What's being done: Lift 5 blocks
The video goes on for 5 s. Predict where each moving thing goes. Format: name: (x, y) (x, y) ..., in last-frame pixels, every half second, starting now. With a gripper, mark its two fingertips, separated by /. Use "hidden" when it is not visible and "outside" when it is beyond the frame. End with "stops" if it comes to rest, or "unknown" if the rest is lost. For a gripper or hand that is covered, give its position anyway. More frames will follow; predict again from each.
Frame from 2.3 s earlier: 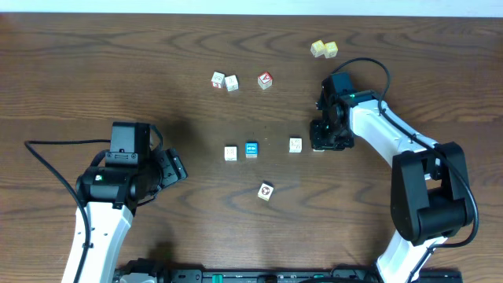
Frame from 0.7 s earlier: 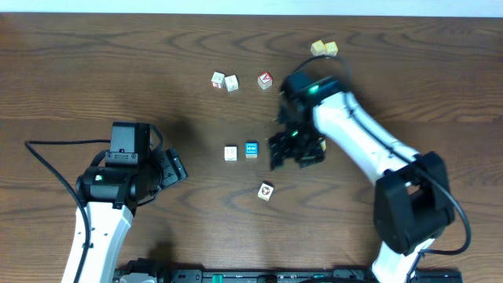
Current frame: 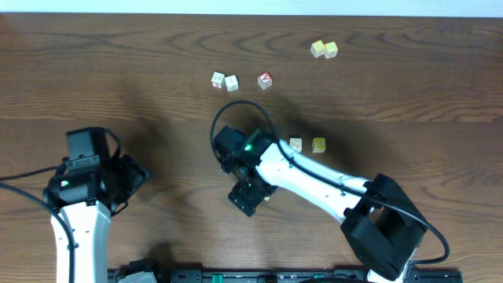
white block with ball picture: (266, 191) (266, 191) (266, 191) hidden hidden (281, 171) (327, 138) (347, 143) (342, 144) stops
robot's right gripper: (247, 210)/(269, 187) (249, 208)/(267, 184) (262, 203)/(279, 181) (264, 193)/(274, 182) (265, 192)/(272, 185) (274, 174)/(282, 170) (321, 138)/(330, 137) (342, 141)/(351, 142) (338, 139)/(347, 140) (335, 145)/(345, 146) (334, 142)/(344, 144)

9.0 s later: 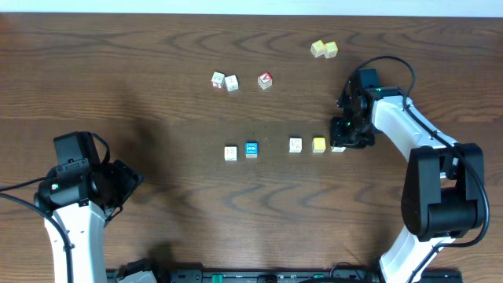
robot's right gripper: (333, 143)/(342, 144) (331, 146)/(345, 147) (332, 140)/(347, 141) (334, 147)/(349, 148) (335, 144)/(345, 145) (332, 143)/(342, 144) (330, 143)/(345, 144) (332, 140)/(347, 142) (313, 118)/(332, 120) (241, 137)/(266, 135) (242, 152)/(265, 152)

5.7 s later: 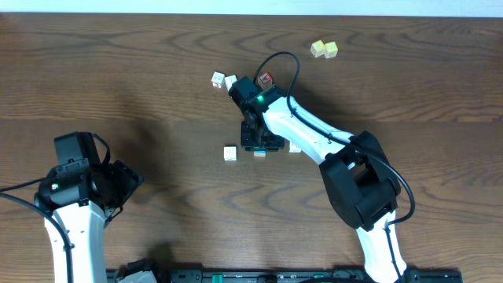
blue block: (259, 149) (266, 148) (276, 143) (278, 145) (279, 145) (277, 144) (276, 145) (276, 145) (276, 145) hidden hidden
robot's right gripper: (254, 148)/(266, 148) (262, 147)/(270, 147) (273, 142)/(281, 142) (277, 145)/(285, 146) (275, 144)/(283, 144) (272, 143)/(281, 144) (270, 144)/(281, 144) (270, 144)/(283, 144) (258, 127)/(273, 126) (214, 152)/(236, 143) (221, 161)/(242, 155)

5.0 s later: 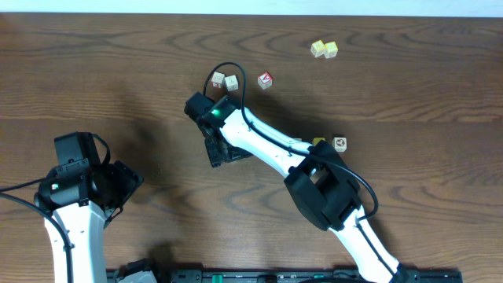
white block with faint markings: hidden (233, 153) (242, 148) (256, 142) stops
robot's right gripper: (221, 161)/(242, 155) (228, 153)/(242, 150) (236, 149)/(244, 148) (254, 140)/(263, 140) (254, 145)/(263, 145) stops

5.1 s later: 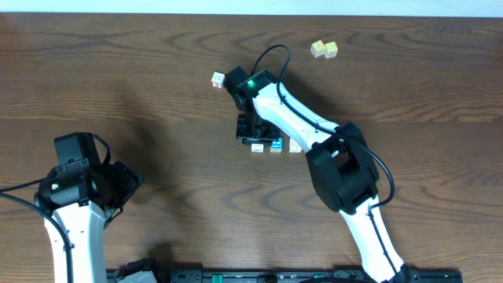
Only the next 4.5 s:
robot's left gripper: (109, 210)/(131, 182) (109, 211)/(131, 183) (109, 211)/(131, 183) (109, 211)/(131, 183) (111, 210)/(133, 182) (142, 184)/(160, 169) (187, 164)/(212, 158) (198, 144)/(222, 141) (223, 142)/(225, 142) (231, 135)/(232, 135)
robot's right gripper: (254, 144)/(263, 145) (252, 143)/(262, 144) (250, 143)/(264, 144) (248, 141)/(265, 142) (257, 117)/(276, 117) (331, 81)/(345, 82) (380, 129)/(394, 132) (383, 140)/(390, 144) (365, 153)/(365, 153) (354, 149)/(354, 149)

